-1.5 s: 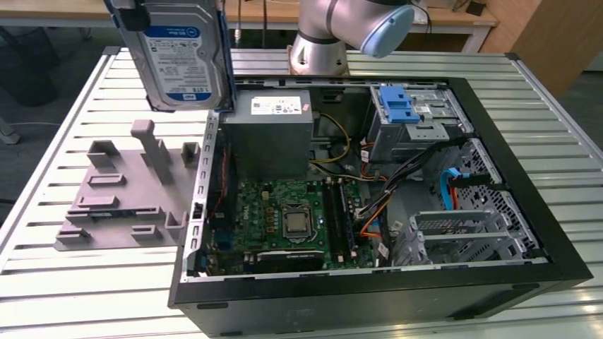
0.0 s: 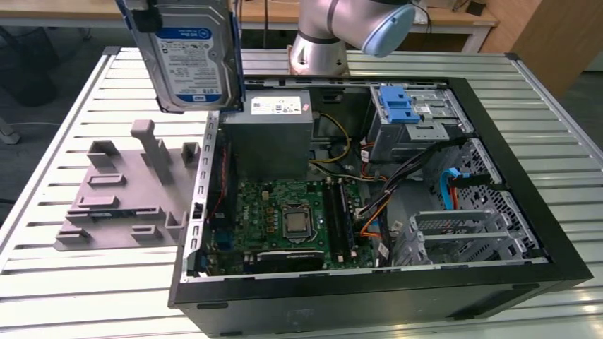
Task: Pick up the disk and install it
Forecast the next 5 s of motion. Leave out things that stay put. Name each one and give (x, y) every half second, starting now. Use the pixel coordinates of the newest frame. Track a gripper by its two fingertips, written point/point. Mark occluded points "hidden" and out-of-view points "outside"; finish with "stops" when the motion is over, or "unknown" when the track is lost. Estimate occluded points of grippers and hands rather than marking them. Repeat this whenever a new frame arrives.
hard disk in blue caddy: (187, 53) (192, 53) (196, 53) (200, 54) (204, 54) (208, 55) (212, 55) (216, 55) (220, 56) (225, 57) (230, 57)
gripper: (161, 20)/(155, 32) (165, 21)/(159, 33) (169, 21)/(163, 34) (173, 22)/(167, 34) (177, 22)/(172, 35) (181, 23)/(176, 35) (186, 23)/(181, 36) (190, 24)/(186, 36) (195, 24)/(191, 37) (199, 25)/(195, 37) (204, 25)/(200, 38)

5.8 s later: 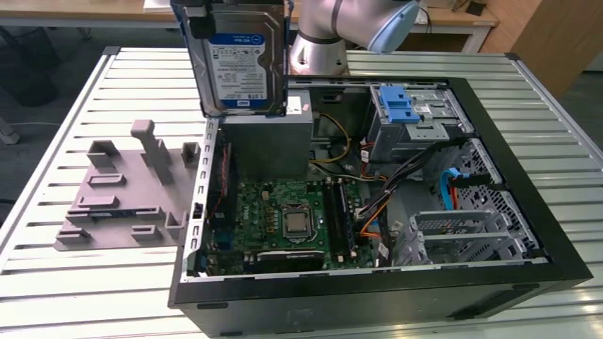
hard disk in blue caddy: (237, 57) (242, 58) (246, 58) (251, 58) (255, 59) (260, 59) (265, 59) (272, 59) (279, 59) (287, 60) (294, 60)
gripper: (211, 26)/(208, 38) (216, 26)/(213, 39) (220, 27)/(218, 40) (224, 27)/(222, 40) (228, 27)/(226, 40) (233, 28)/(231, 41) (240, 28)/(238, 41) (246, 28)/(245, 41) (252, 29)/(251, 41) (260, 29)/(260, 42) (268, 29)/(268, 42)

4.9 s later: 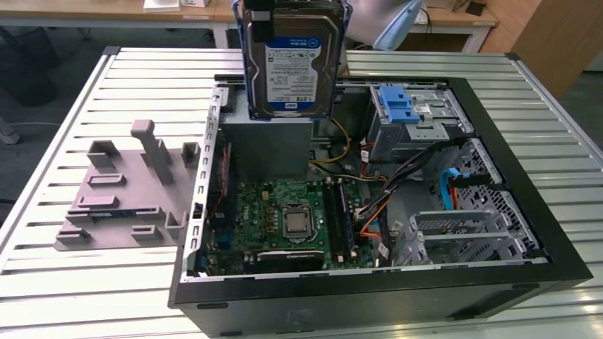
hard disk in blue caddy: (292, 60) (300, 60) (308, 60) (318, 61) (329, 61) (339, 61) (347, 61) (351, 62) (352, 62) (353, 62) (355, 69)
gripper: (266, 29)/(266, 42) (274, 29)/(274, 42) (281, 29)/(282, 42) (289, 29)/(290, 42) (300, 30)/(301, 42) (312, 30)/(314, 43) (323, 30)/(325, 43) (325, 30)/(328, 43) (326, 30)/(329, 43) (326, 30)/(329, 43) (328, 37)/(331, 50)

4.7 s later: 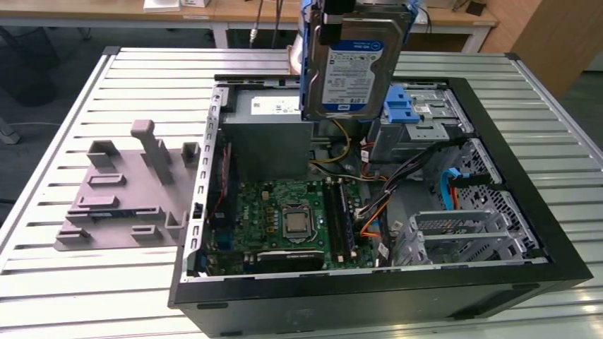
hard disk in blue caddy: (353, 63) (356, 73) (359, 83) (362, 95) (363, 101) (364, 106) (367, 115) (369, 126) (371, 136) (377, 144) (387, 150)
gripper: (327, 32)/(329, 45) (329, 41)/(332, 55) (331, 50)/(334, 65) (332, 60)/(336, 76) (334, 68)/(337, 84) (335, 73)/(338, 89) (336, 81)/(339, 99) (339, 93)/(342, 112) (340, 102)/(343, 122) (343, 111)/(347, 132) (358, 115)/(363, 136)

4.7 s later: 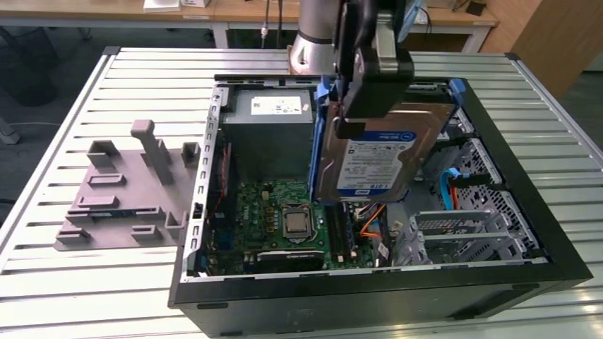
hard disk in blue caddy: (380, 148) (392, 152) (403, 155) (412, 158) (421, 160) (426, 162) (432, 163) (437, 165) (442, 166) (448, 167) (454, 167)
gripper: (348, 113)/(352, 134) (364, 116)/(368, 137) (368, 124)/(373, 146) (381, 127)/(387, 149) (389, 128)/(395, 150) (389, 128)/(396, 151) (391, 134)/(398, 157) (401, 135)/(409, 158) (412, 135)/(420, 158) (423, 135)/(432, 158) (426, 136)/(435, 159)

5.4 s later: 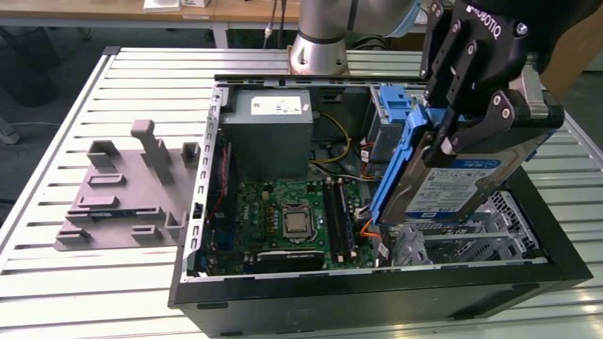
hard disk in blue caddy: (456, 168) (458, 169) (463, 169) (466, 169) (468, 169) (470, 169) (473, 170) (477, 171) (480, 171) (483, 172) (486, 172)
gripper: (427, 138)/(436, 161) (429, 139)/(439, 162) (436, 139)/(446, 162) (437, 139)/(447, 162) (438, 139)/(448, 162) (441, 139)/(451, 162) (445, 141)/(455, 163) (449, 142)/(459, 165) (453, 142)/(464, 165) (454, 143)/(465, 165) (459, 143)/(470, 166)

